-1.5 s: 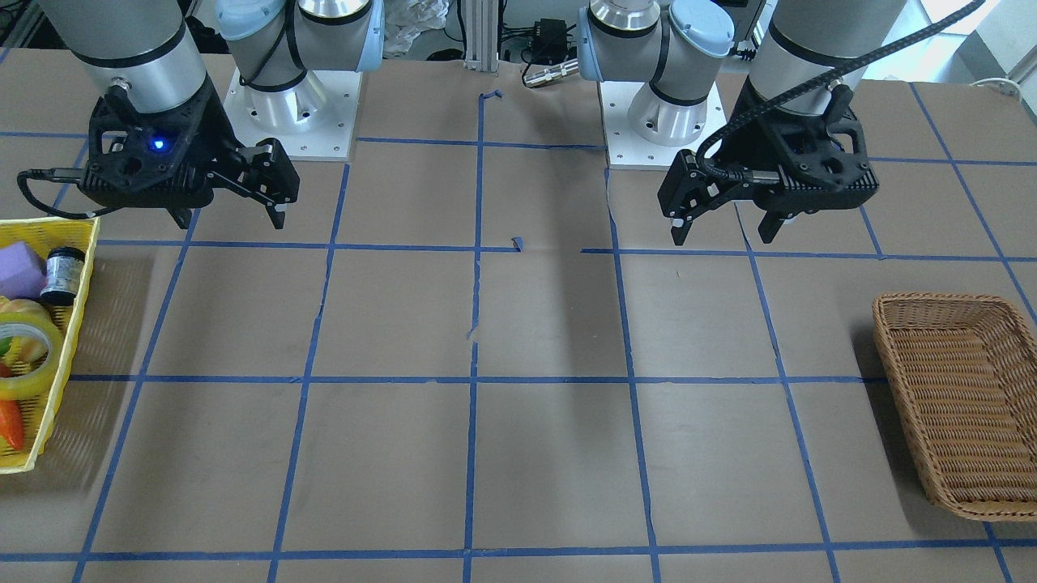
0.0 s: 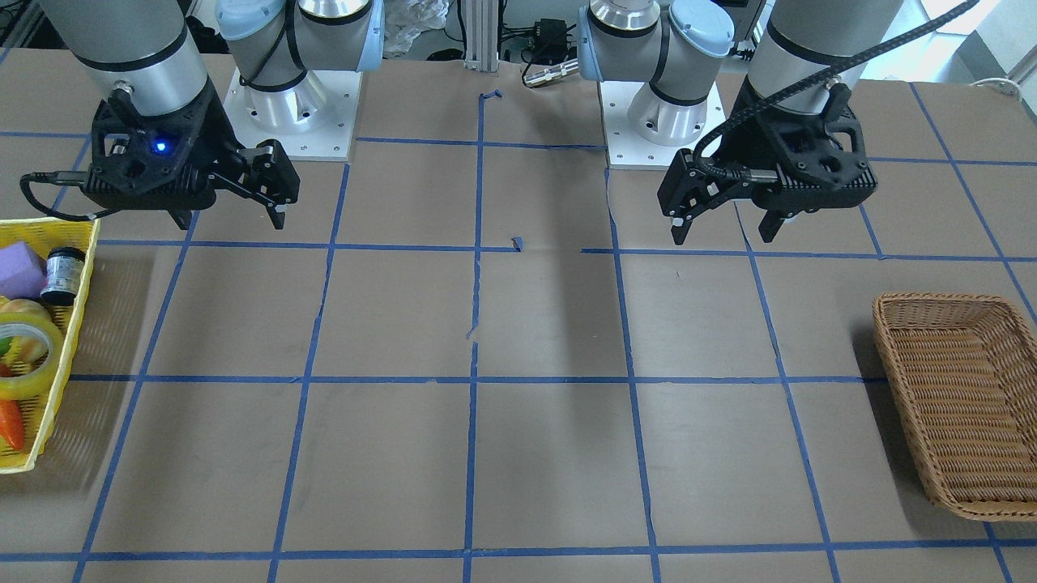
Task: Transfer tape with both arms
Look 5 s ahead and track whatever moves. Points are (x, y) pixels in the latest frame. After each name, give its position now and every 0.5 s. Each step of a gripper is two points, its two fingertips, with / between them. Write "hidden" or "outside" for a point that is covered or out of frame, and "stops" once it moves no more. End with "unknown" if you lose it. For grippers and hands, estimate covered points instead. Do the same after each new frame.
robot's right gripper: (277, 226)/(191, 226) (276, 226)/(191, 226) (276, 226)/(190, 226) (276, 226)/(190, 226) (275, 226)/(190, 226) (275, 226)/(190, 226) (255, 233)/(168, 233) (65, 276)/outside outside outside outside

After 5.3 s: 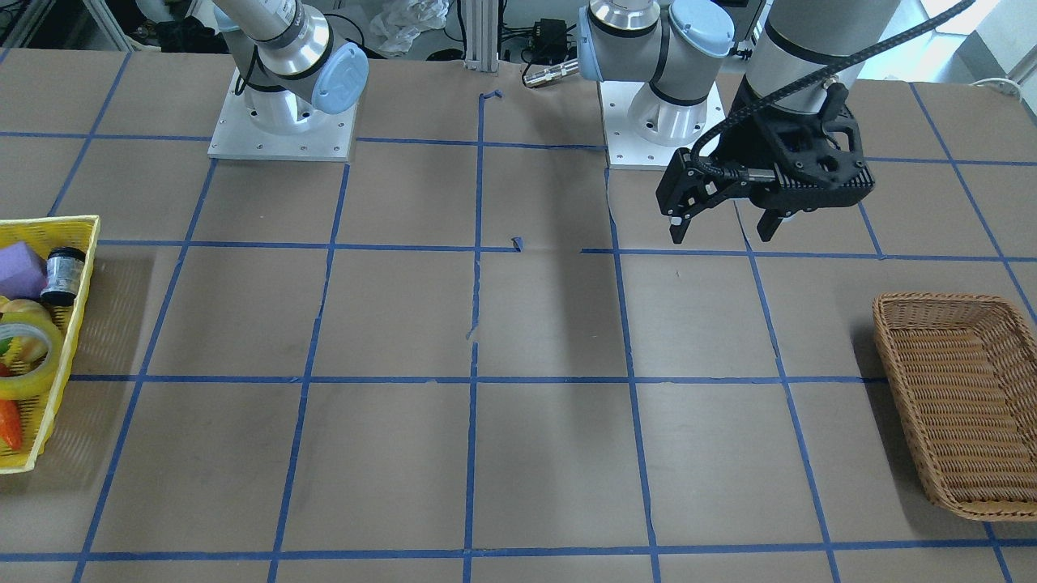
yellow tape roll: (21, 353) (18, 350) (19, 347) (108, 365) (198, 383) (288, 401) (414, 357) (472, 321) (479, 293) (482, 276) (478, 277)
robot's right gripper: outside outside outside outside outside (246, 386)/(229, 381) (427, 348)/(413, 343) (458, 302)/(446, 298) (462, 277)/(450, 274) (457, 265)/(445, 262) (470, 277)/(431, 265)

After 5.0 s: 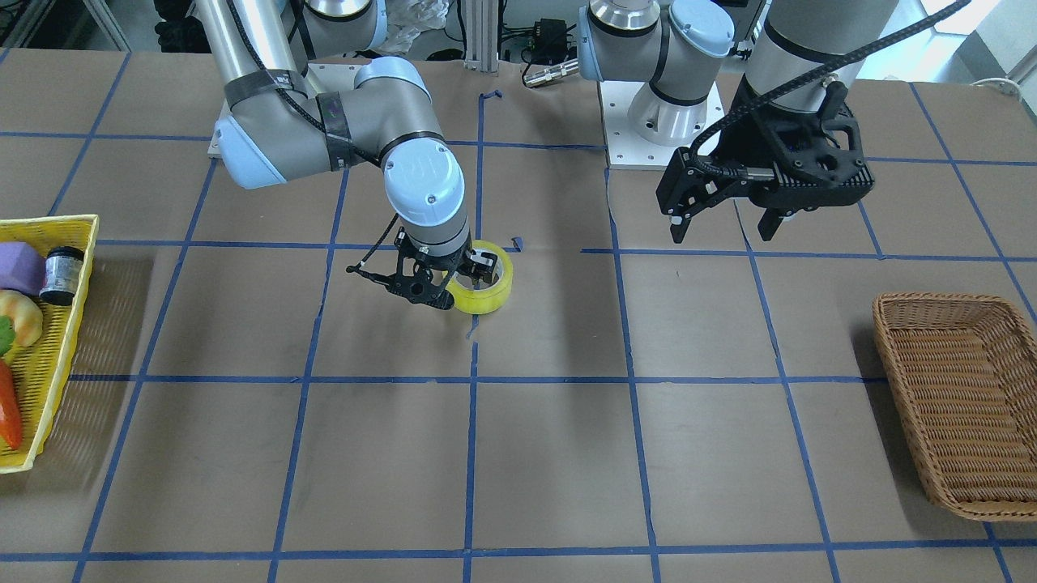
yellow tape roll: (478, 277) (478, 277) (478, 277) (478, 277) (478, 277) (478, 277) (517, 293) (557, 310) (665, 325) (799, 340) (932, 355)
robot's left gripper: (759, 234)/(679, 237) (736, 253)/(659, 256) (619, 295)/(554, 295) (548, 289)/(491, 285) (530, 279)/(477, 273) (522, 283)/(482, 278) (513, 288)/(501, 287) (577, 309)/(563, 308) (705, 315)/(690, 315) (882, 319)/(866, 317) (1004, 345)/(988, 343)
robot's right gripper: (471, 279)/(430, 265) (412, 310)/(349, 290) (231, 306)/(153, 281) (195, 288)/(114, 262) (221, 254)/(133, 240) (266, 233)/(178, 229) (279, 229)/(192, 226) stops

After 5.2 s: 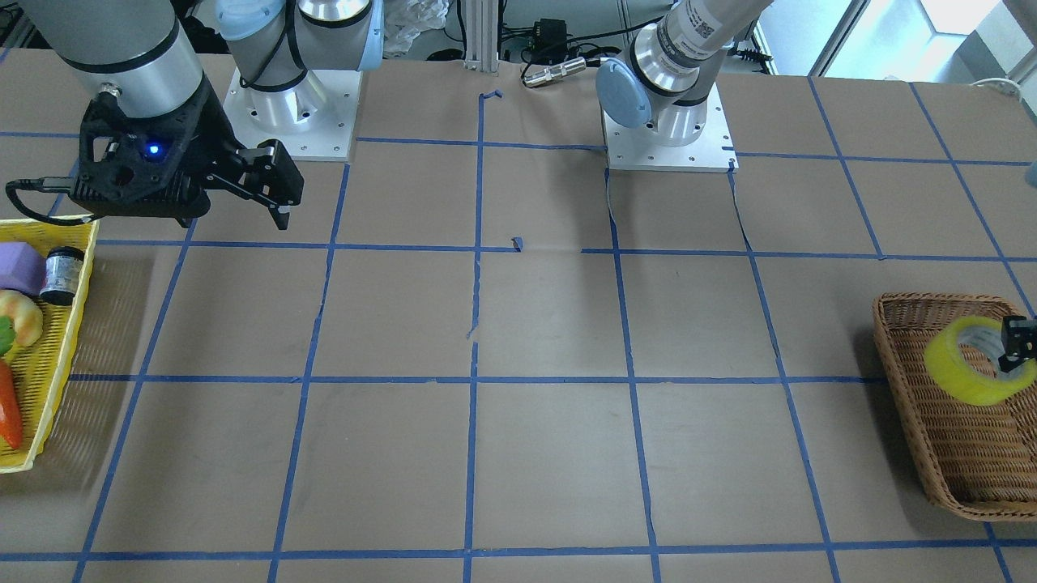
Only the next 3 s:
yellow tape roll: (977, 360) (964, 383) (954, 398) stops
robot's left gripper: (1016, 365)/(1001, 363) (997, 396)/(981, 393) (1035, 399)/(987, 390) (899, 361)/(833, 358) (743, 228)/(667, 232) (730, 187)/(654, 190) (731, 182)/(654, 185)
robot's right gripper: (281, 226)/(193, 223) (279, 226)/(192, 224) (278, 226)/(190, 223) (279, 226)/(191, 224) (277, 226)/(189, 224) (277, 219)/(189, 219) (278, 201)/(190, 209)

